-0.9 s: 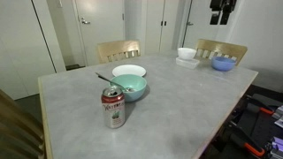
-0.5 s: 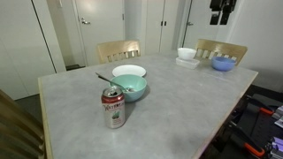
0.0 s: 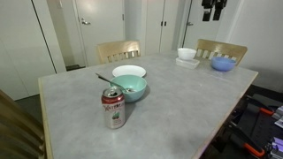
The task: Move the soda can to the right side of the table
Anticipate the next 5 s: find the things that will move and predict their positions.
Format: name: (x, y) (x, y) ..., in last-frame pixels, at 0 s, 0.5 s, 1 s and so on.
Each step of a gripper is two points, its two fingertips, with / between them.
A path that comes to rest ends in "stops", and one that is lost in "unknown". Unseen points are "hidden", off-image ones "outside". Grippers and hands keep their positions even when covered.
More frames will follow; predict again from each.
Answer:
gripper: (215, 20)/(206, 21) (192, 15)/(183, 18) (173, 15)/(164, 16) (173, 14)/(164, 16) (173, 15)/(164, 16) (169, 27)/(160, 31) (164, 35)/(153, 41) (155, 40)/(142, 45) (133, 61)/(113, 67) (119, 77)/(94, 85) (122, 85)/(98, 93)

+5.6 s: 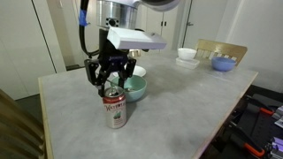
red and silver soda can: (115, 108) (129, 93) (152, 70) (174, 49) (191, 44) (197, 51) (204, 57) (209, 63) (206, 63) stops
gripper: (119, 89)/(102, 94) (129, 78)/(114, 83) (151, 47)/(140, 49) (177, 36)/(169, 37) (193, 33)/(186, 33) (202, 36)/(195, 37) (214, 46)/(207, 47) (215, 54)/(207, 53) (212, 54)/(205, 52) (215, 53)/(203, 51) (209, 34)/(197, 34)

